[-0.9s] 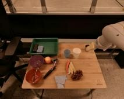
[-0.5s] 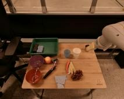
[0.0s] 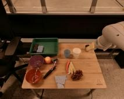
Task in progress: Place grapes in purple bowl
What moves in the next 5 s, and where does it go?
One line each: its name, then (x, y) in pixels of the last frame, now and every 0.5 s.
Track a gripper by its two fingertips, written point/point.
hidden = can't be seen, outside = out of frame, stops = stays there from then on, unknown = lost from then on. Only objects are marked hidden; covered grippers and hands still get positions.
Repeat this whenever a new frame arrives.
robot's right gripper: (89, 50)/(104, 49) (89, 50)/(104, 49) (89, 50)/(104, 49) (89, 50)/(104, 49) (89, 54)/(105, 55) (87, 60)/(102, 64) (84, 65)/(99, 70) (83, 65)/(96, 71) (80, 68)/(93, 73) (75, 71)/(87, 75) (74, 72)/(85, 77)

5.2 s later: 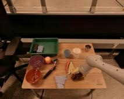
bunch of dark red grapes: (77, 76) (78, 77) (76, 74) (72, 72) (68, 70) (62, 68) (52, 63) (48, 61) (44, 60) (39, 59) (36, 59)
robot's right gripper: (74, 73)/(83, 77) (78, 75)/(80, 76) (78, 71)/(79, 72) (70, 68)/(70, 69) (68, 68)/(69, 69) (65, 65)/(66, 65) (54, 59)/(55, 59) (49, 57)/(50, 58) (48, 57)/(48, 57) (40, 55)/(41, 55) (36, 53)/(41, 54)

